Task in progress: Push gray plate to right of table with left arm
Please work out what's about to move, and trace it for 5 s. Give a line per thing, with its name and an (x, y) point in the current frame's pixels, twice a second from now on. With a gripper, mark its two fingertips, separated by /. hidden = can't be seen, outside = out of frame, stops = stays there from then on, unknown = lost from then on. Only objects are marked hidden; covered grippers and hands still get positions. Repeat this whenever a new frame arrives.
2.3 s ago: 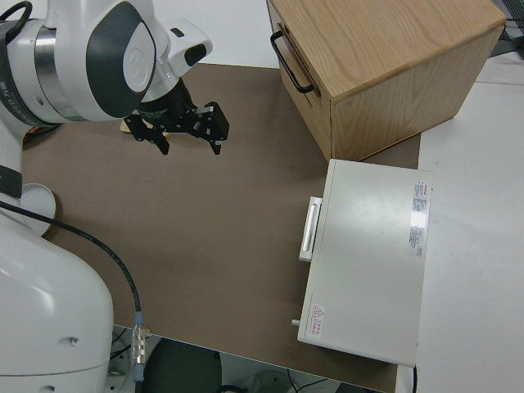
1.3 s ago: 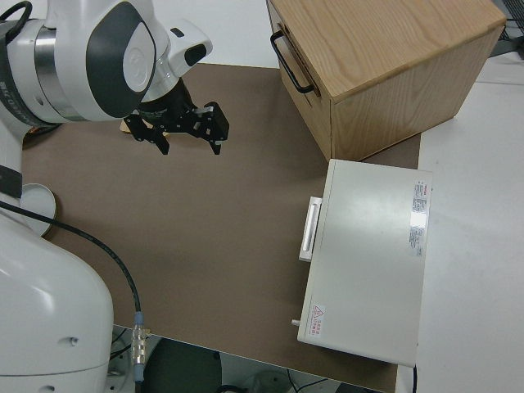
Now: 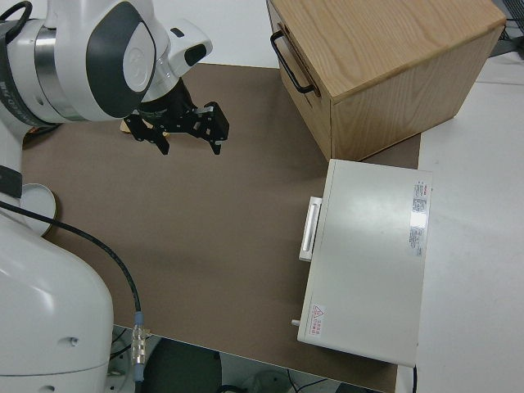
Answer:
gray plate: (28, 212) (28, 212) (28, 212) (28, 212) (28, 212) (28, 212) (27, 213) (25, 215) (39, 215) (60, 215) (81, 219)
left gripper: outside outside outside outside outside outside outside (4, 215)/(2, 219) (18, 215)/(16, 219) (38, 216)/(36, 219) (58, 220)/(56, 224)

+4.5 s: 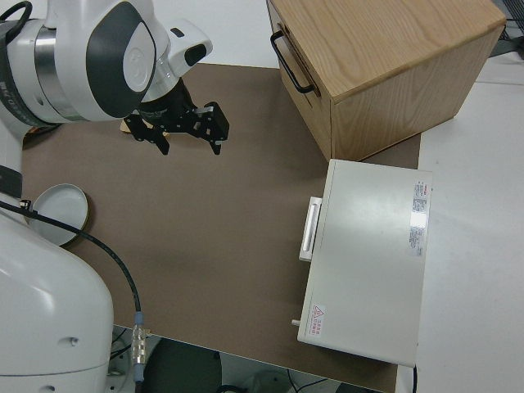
gray plate: (58, 214) (80, 218) (101, 222) (123, 225) (143, 224) (162, 224) (177, 223) stops
left gripper: (37, 215)/(34, 219) (57, 220)/(55, 223) (77, 225)/(75, 228) (97, 229)/(95, 232) (117, 229)/(114, 233) (136, 230)/(134, 234) (151, 230)/(146, 234) (154, 226)/(139, 232) (156, 223)/(132, 230) (150, 216)/(118, 224) (125, 204)/(93, 210)

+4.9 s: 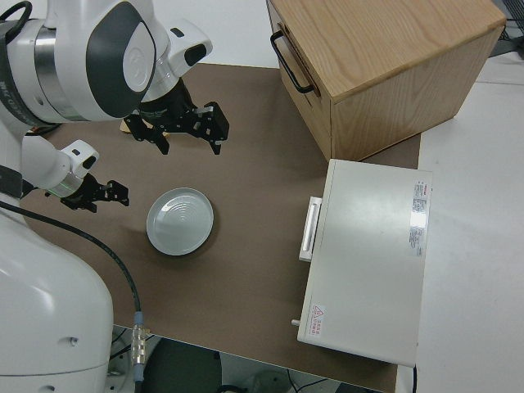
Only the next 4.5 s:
left gripper: (128, 205)/(95, 212) (110, 193)/(77, 200) (93, 181)/(60, 188) (79, 171)/(46, 178) outside outside outside outside outside outside

